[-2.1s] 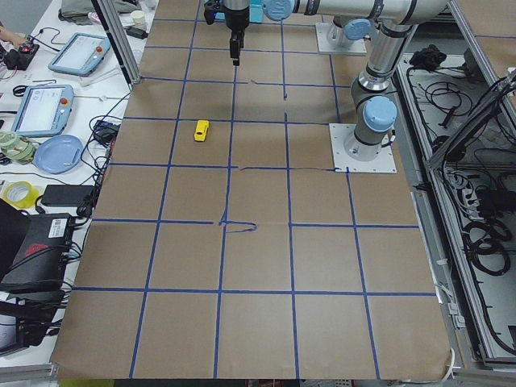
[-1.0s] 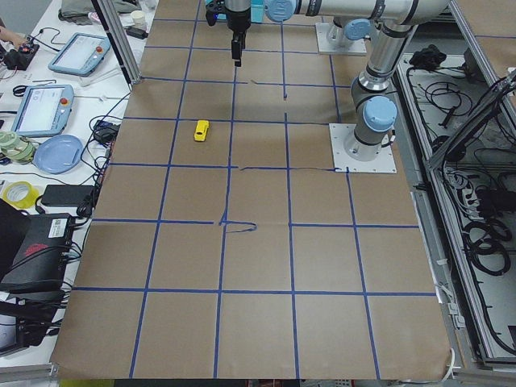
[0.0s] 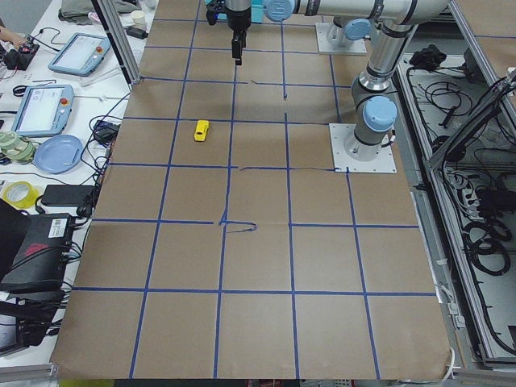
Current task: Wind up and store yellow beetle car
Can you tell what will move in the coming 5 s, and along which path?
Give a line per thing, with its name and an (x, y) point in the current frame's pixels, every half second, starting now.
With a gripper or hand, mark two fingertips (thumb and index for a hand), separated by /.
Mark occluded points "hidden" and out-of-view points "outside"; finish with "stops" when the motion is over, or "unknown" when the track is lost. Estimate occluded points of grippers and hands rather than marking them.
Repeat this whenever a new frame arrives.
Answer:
robot's left gripper: (239, 66)/(243, 49) (240, 66)/(243, 49) (238, 68)/(242, 52) (231, 75)/(230, 59) (229, 85)/(216, 70) (224, 99)/(205, 90) (214, 115)/(194, 108) (211, 125)/(191, 121) (212, 129)/(192, 125) (211, 131)/(194, 128) (205, 130)/(196, 128)

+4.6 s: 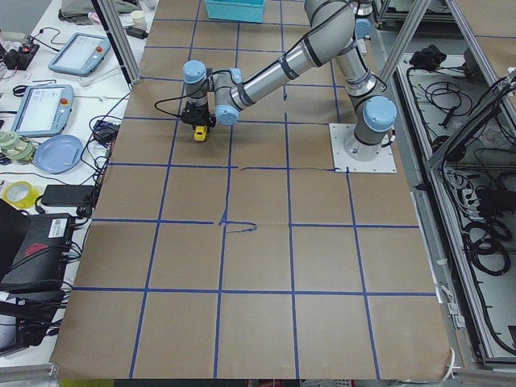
yellow toy beetle car: (202, 131) (203, 122) (204, 114) (205, 112) (205, 115) (204, 119) (202, 123) (201, 128) (200, 133) (200, 137) (199, 143)
person's hand: outside outside outside outside (5, 21)/(10, 18) outside outside (26, 38)/(27, 43) stops
robot's left gripper: (210, 131)/(195, 128) (205, 129)/(196, 127) (207, 113)/(198, 112) (211, 111)/(201, 110) (211, 113)/(201, 113) (210, 117)/(201, 117) (207, 122)/(198, 122) (206, 128)/(197, 127) (205, 132)/(196, 132) (205, 137)/(195, 137) (205, 143)/(195, 143)

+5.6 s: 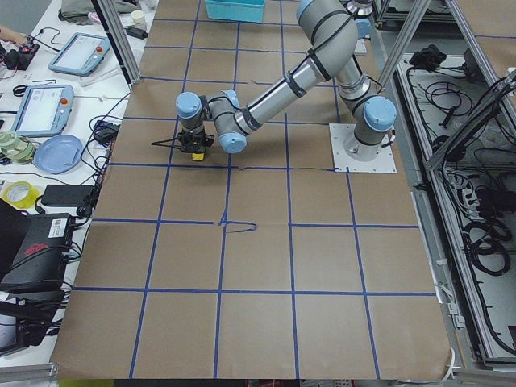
yellow toy beetle car: (198, 150) (203, 116) (206, 92) hidden hidden hidden hidden (206, 23) stops
robot's left gripper: (205, 148)/(195, 148) (209, 145)/(189, 143) (209, 131)/(188, 122) (208, 118)/(194, 102) (213, 107)/(204, 90) (220, 83)/(215, 66) (232, 60)/(229, 42) (244, 59)/(245, 42) (246, 64)/(247, 48) (245, 73)/(246, 57) (244, 76)/(245, 60)
robot's right gripper: outside outside outside outside outside outside outside (223, 7)/outside (217, 16)/(201, 13) (213, 21)/(197, 20) (213, 24)/(200, 23)

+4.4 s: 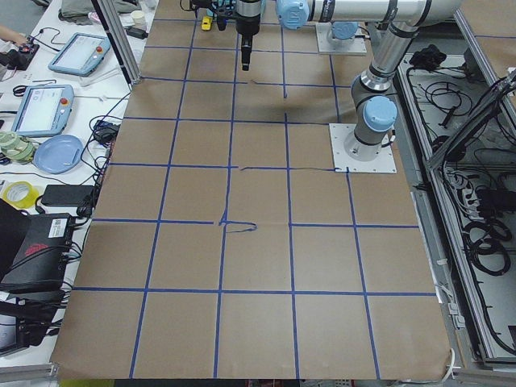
yellow toy beetle car: (206, 23) (206, 21) (206, 19) (208, 10) (211, 1) hidden hidden hidden hidden hidden hidden
robot's right gripper: (213, 21)/(197, 19) (214, 24)/(200, 23) (210, 23)/(202, 23) (212, 10)/(204, 10) outside outside (240, 2)/(233, 2) (241, 2)/(232, 2) outside outside outside

